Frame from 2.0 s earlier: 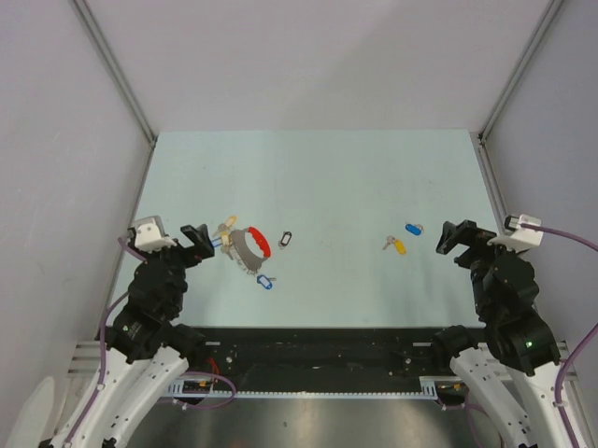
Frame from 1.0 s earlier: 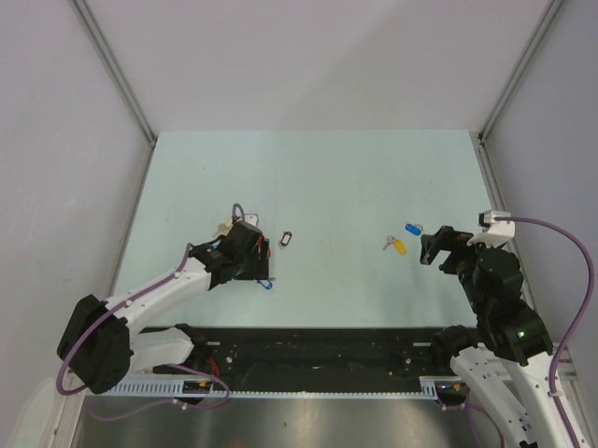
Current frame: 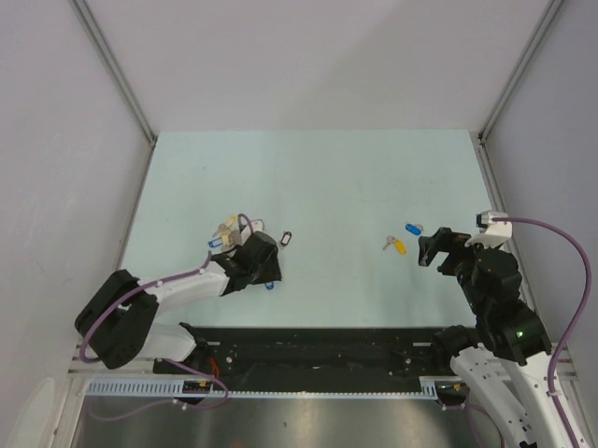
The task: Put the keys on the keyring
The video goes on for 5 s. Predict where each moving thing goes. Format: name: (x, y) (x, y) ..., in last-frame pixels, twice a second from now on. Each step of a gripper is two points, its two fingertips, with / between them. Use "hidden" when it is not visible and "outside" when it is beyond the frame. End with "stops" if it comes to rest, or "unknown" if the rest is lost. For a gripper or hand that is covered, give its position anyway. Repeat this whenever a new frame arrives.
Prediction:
red-handled metal keyring with tagged keys: (247, 248) (252, 248) (254, 247) (254, 247) (254, 247) (254, 247) (267, 245) (290, 242) (314, 239) (305, 252) (310, 252)
robot's left gripper: (263, 274)/(279, 271) (298, 250)/(318, 249) (235, 227)/(260, 224) (196, 235)/(223, 231) (189, 234)/(216, 229) (190, 234)/(218, 229) (196, 231)/(224, 228) (220, 211)/(252, 224) (265, 204)/(285, 228) (295, 212)/(302, 232) (303, 223)/(305, 233)
robot's right gripper: (421, 237)/(456, 242) (401, 241)/(434, 240) (320, 267)/(345, 260) (269, 259)/(278, 259) (267, 262)/(271, 262) (268, 264)/(268, 264) (267, 248)/(267, 248) (274, 223)/(274, 223) (310, 211)/(310, 211) (313, 221)/(313, 221) (310, 227)/(310, 227)

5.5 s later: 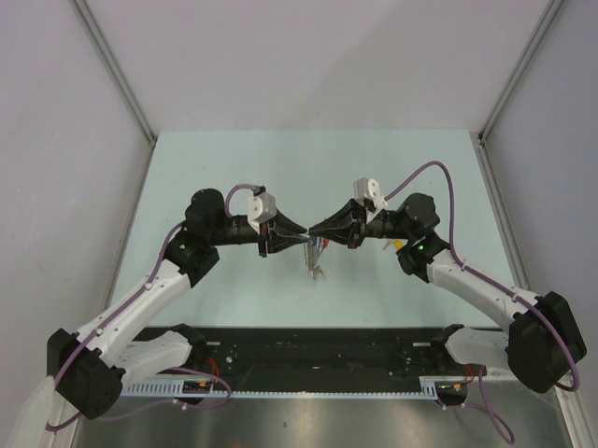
robot's left gripper: (307, 233)/(308, 239) (309, 238)/(309, 238) (307, 240)/(307, 240) (308, 234)/(308, 234) (306, 230)/(306, 230) (306, 231)/(306, 231) (306, 233)/(306, 233) (305, 234)/(305, 234) (302, 234)/(302, 234) (290, 219)/(298, 238) (295, 225)/(299, 241)
robot's right gripper: (309, 230)/(309, 230) (307, 232)/(307, 232) (320, 226)/(325, 208) (319, 228)/(324, 218) (314, 229)/(319, 219) (311, 228)/(316, 217) (308, 229)/(313, 219) (305, 229)/(309, 223) (304, 228)/(304, 228) (305, 234)/(305, 234) (306, 236)/(306, 236)

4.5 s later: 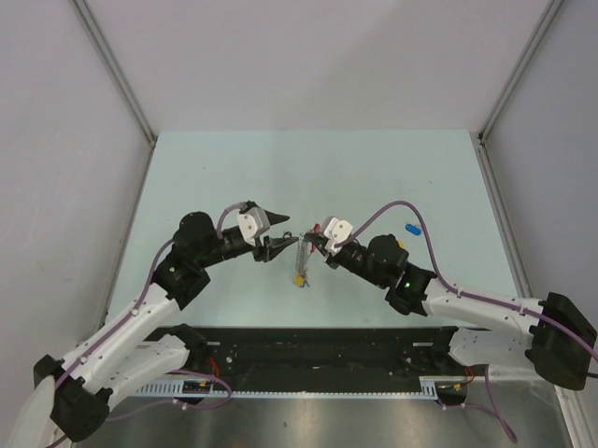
red-handled metal keyring with tagged keys: (305, 255) (305, 256) (305, 257) (306, 257) (303, 258) (297, 255) (294, 254) (294, 253) (286, 251) (245, 235) (235, 234)
robot's left gripper: (290, 219)/(298, 238) (295, 225)/(299, 241) (300, 230)/(301, 237) (303, 235)/(304, 241) (304, 238)/(304, 238) (291, 236)/(291, 236) (290, 236)/(290, 236) (290, 236)/(290, 236) (287, 234)/(287, 234) (234, 214)/(234, 214) (217, 215)/(217, 215)
robot's right gripper: (305, 234)/(305, 234) (306, 236)/(306, 236) (306, 237)/(306, 237) (305, 238)/(305, 238) (306, 236)/(306, 236) (311, 224)/(320, 213) (301, 223)/(311, 212) (293, 225)/(302, 214) (294, 223)/(306, 212) (306, 199)/(320, 189) (284, 234)/(293, 226)

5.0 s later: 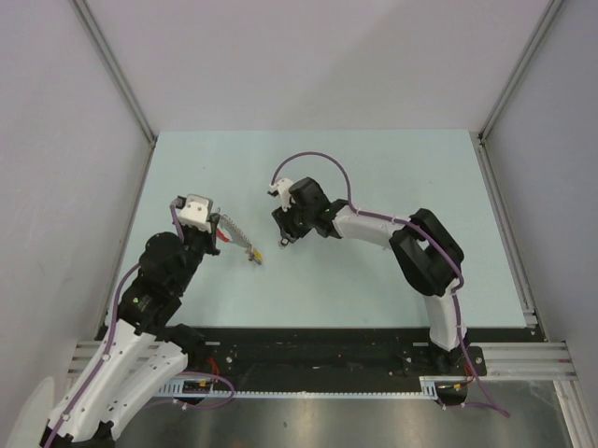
red-handled metal keyring with tagged keys: (235, 234) (222, 233) (223, 236) (225, 240) (217, 240) (219, 241) (215, 240) (220, 244) (222, 254) (244, 256) (263, 259)
key with black tag: (285, 240) (286, 242) (317, 266) hidden hidden hidden hidden hidden hidden hidden (337, 244)
robot's left gripper: (217, 215)/(217, 215) (219, 216)/(219, 216) (218, 217)/(218, 217) (210, 218)/(210, 218) (205, 218)/(205, 218) (205, 219)/(205, 219) (205, 219)/(205, 219) (206, 219)/(206, 219) (208, 220)/(208, 220) (228, 224)/(228, 224) (256, 229)/(256, 229)
robot's right gripper: (284, 235)/(292, 226) (285, 240)/(291, 233) (324, 268)/(333, 261) (327, 280)/(330, 270) (324, 284)/(326, 276) (326, 284)/(327, 277) (328, 280)/(328, 276) (325, 278)/(326, 277) (321, 271)/(321, 271) (330, 238)/(330, 238) (337, 241)/(337, 241)

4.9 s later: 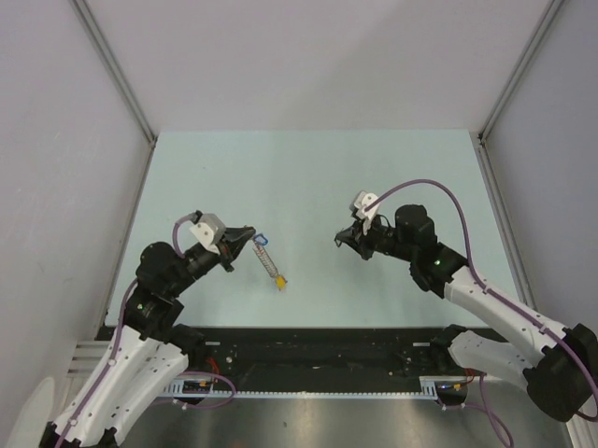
red-handled metal keyring with tagged keys: (264, 259) (255, 259) (250, 256) (254, 258) (252, 257) (261, 261) (269, 265) (270, 266) (282, 251) (291, 262) (295, 262)
key with black tag: (338, 241) (330, 260) (325, 272) (323, 278) stops
robot's left gripper: (254, 229)/(254, 229) (251, 228)/(251, 228) (247, 227)/(247, 227) (247, 227)/(247, 227) (251, 230)/(251, 230) (266, 237)/(266, 237) (268, 238)/(268, 238) (268, 239)/(268, 239) (258, 235)/(262, 241) (271, 237)/(277, 251) (281, 244)/(285, 256)
robot's right gripper: (337, 235)/(337, 235) (332, 256)/(332, 256) (325, 270)/(325, 270) (332, 286)/(336, 282) (320, 271)/(328, 263) (286, 249)/(289, 234) (270, 243)/(271, 234) (264, 244)/(264, 244) (279, 231)/(279, 231) (292, 234)/(292, 234) (293, 248)/(293, 248)

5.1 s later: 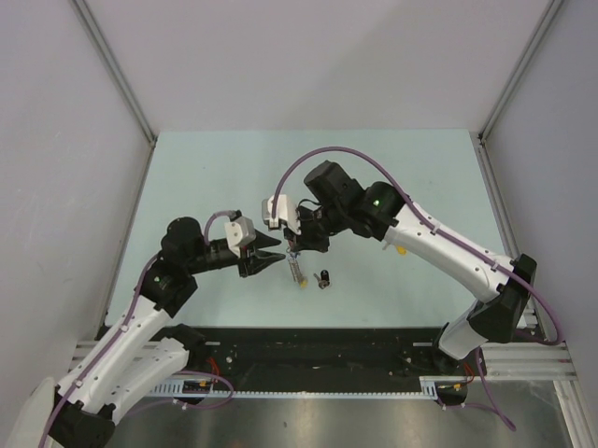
red-handled metal keyring with tagged keys: (295, 261) (292, 273) (292, 264) (292, 270) (289, 273) (287, 268) stops
robot's left gripper: (281, 243)/(285, 255) (285, 246)/(287, 253) (286, 250)/(288, 256) (289, 254)/(289, 254) (285, 252)/(285, 252) (282, 246)/(282, 246) stops
robot's right gripper: (292, 249)/(292, 249) (291, 251)/(291, 251) (291, 249)/(291, 249) (290, 252)/(290, 252) (308, 245)/(310, 233) (301, 247)/(305, 236) (290, 235)/(295, 227) (284, 237)/(290, 230) (281, 237)/(285, 232) (280, 234)/(280, 234) (282, 239)/(282, 239)

